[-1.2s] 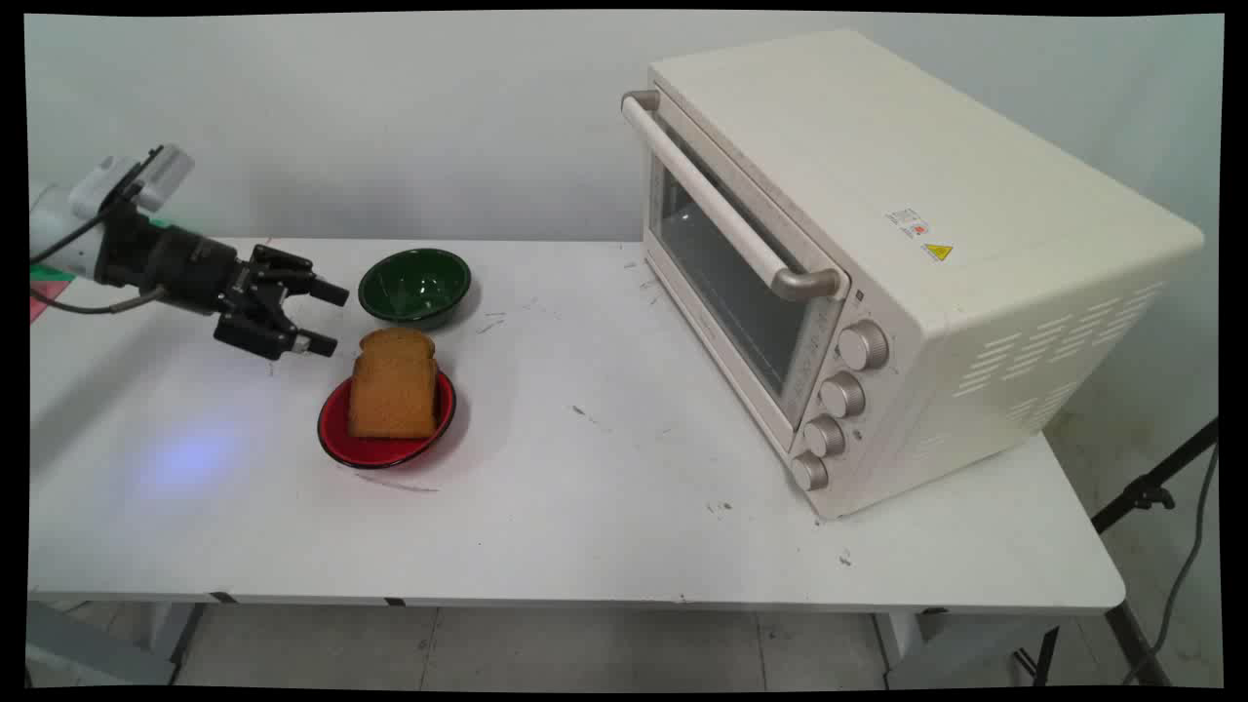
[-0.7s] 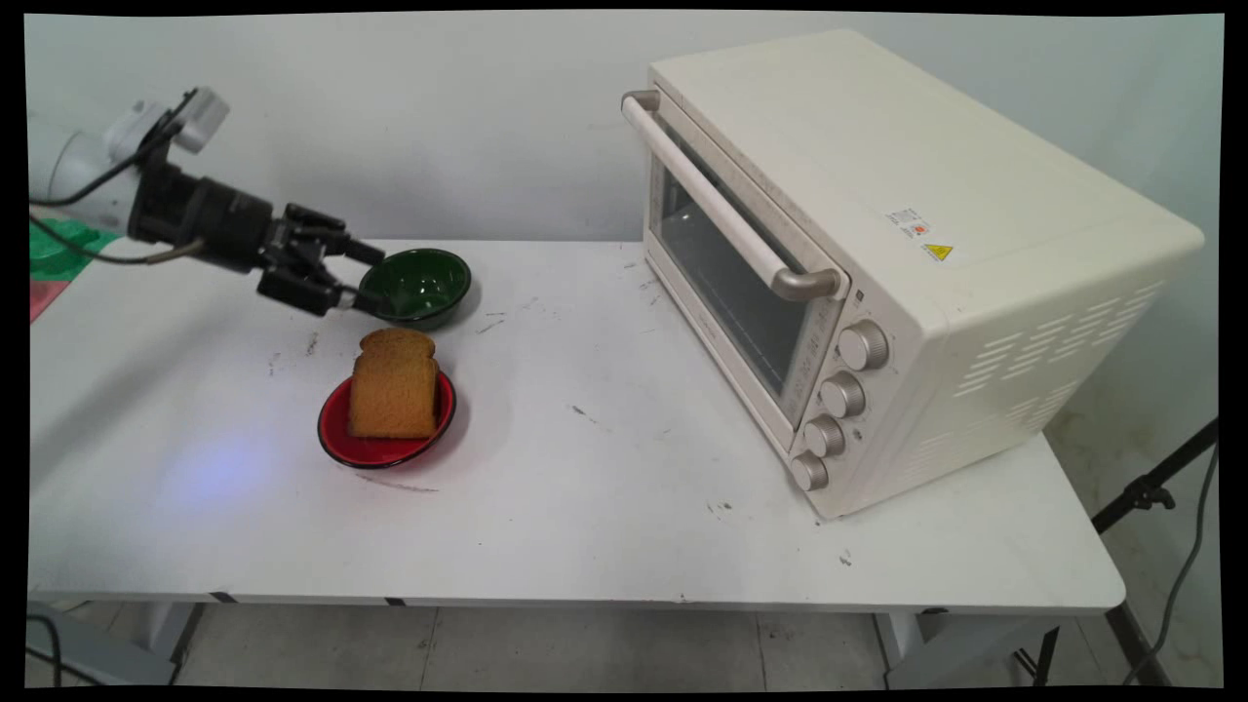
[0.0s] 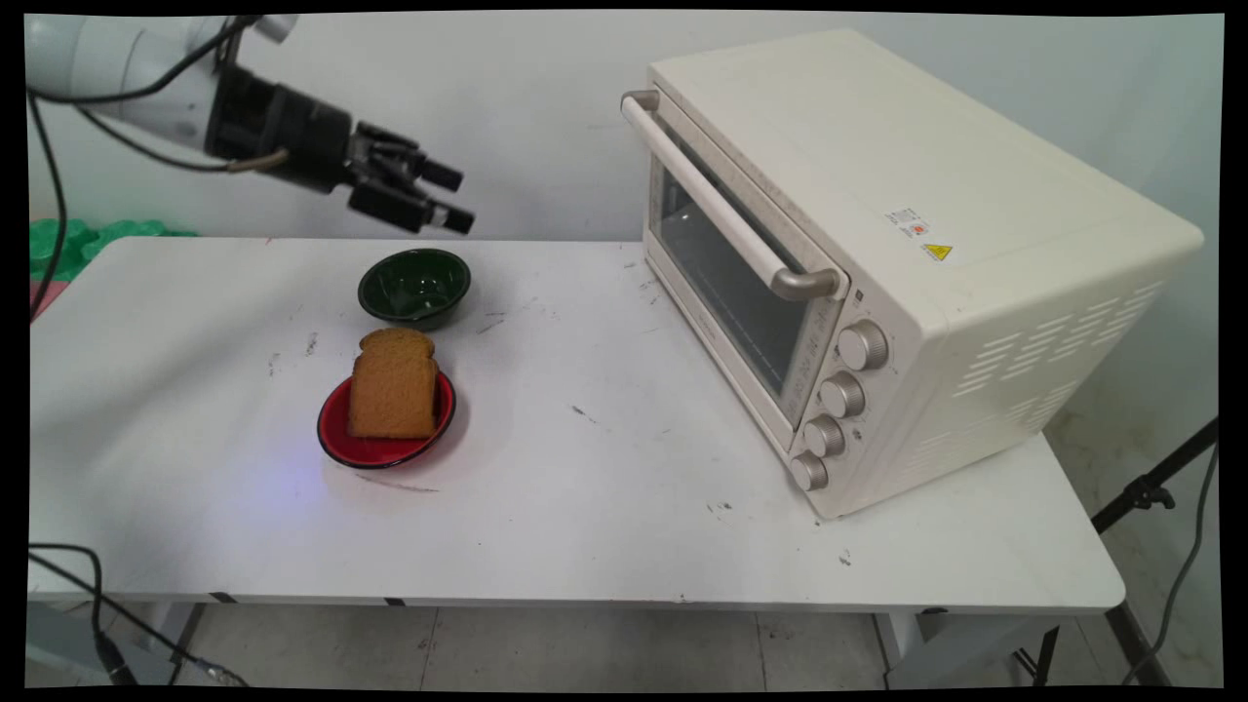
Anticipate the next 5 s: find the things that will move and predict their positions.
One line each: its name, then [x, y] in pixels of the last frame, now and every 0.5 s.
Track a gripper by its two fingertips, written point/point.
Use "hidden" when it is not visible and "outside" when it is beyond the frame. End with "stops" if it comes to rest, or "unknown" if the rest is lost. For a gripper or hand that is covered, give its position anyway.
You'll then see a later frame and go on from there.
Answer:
oven door with handle: [727, 259] [727, 259] [727, 259] [727, 259] [727, 259] [725, 261] [715, 264] [698, 272] [676, 286] [652, 302] [630, 324]
black robot gripper: [460, 181]/[470, 224] [527, 141]/[546, 179] [585, 120]/[607, 152] [628, 126]/[647, 151] [671, 133]/[687, 150] [689, 148]/[701, 162] [680, 168]/[689, 180] [651, 188]/[660, 200] [614, 214]/[623, 225] [577, 242]/[583, 254] [540, 275]/[546, 289]

